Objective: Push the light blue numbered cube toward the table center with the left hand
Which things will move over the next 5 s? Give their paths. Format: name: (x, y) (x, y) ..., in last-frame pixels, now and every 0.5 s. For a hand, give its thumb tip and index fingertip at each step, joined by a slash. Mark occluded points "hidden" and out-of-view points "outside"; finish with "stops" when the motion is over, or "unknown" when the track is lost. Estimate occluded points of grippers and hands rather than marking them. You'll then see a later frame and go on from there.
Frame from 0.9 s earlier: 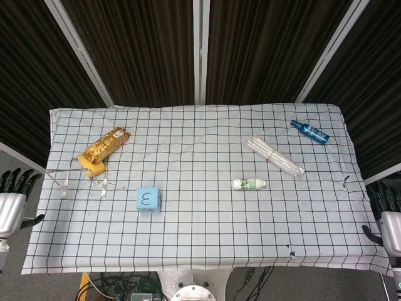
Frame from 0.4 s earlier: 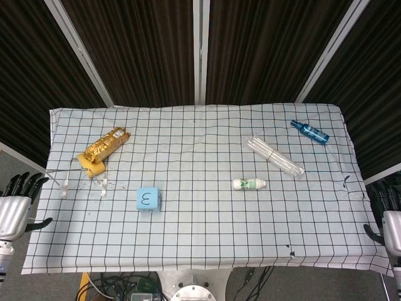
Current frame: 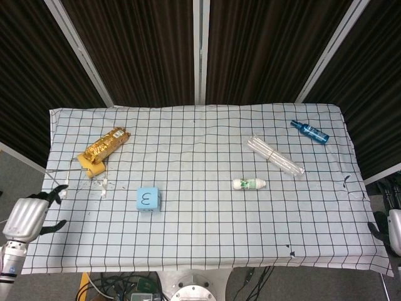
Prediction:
light blue numbered cube: (148, 199) (148, 199) (148, 199) (147, 198) (146, 197) (146, 197) (146, 197) (146, 194) (150, 189) (153, 184) (153, 182)
left hand: (66, 221)/(68, 186) (91, 240)/(101, 223) (123, 240)/(136, 220) (129, 231)/(142, 210) (122, 221)/(133, 201) (114, 217)/(125, 199) (117, 226)/(127, 209) (127, 221)/(137, 202) (129, 212)/(139, 194) (130, 202)/(142, 185) (131, 196)/(142, 180)
right hand: (369, 223)/(379, 183) (370, 223)/(385, 187) (372, 222)/(388, 187) (374, 222)/(389, 186) (373, 221)/(389, 187) (374, 221)/(390, 187) (372, 221)/(388, 187) (376, 221)/(392, 187) stops

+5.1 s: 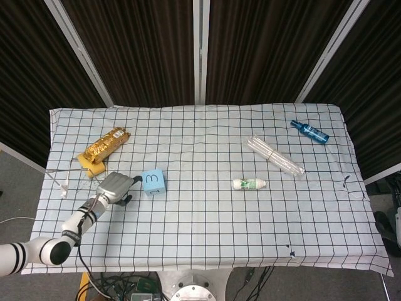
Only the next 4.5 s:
light blue numbered cube: (154, 182) (159, 180) (165, 180) (171, 180) (174, 182) (178, 184) (182, 185) (183, 184) stops
left hand: (131, 196)/(142, 179) (136, 191)/(148, 176) (144, 186)/(155, 172) (153, 183)/(164, 170) (159, 181)/(171, 168) (164, 183)/(177, 170) (172, 185)/(185, 172) (175, 185)/(188, 172) (174, 181)/(187, 167) (150, 165)/(163, 144)

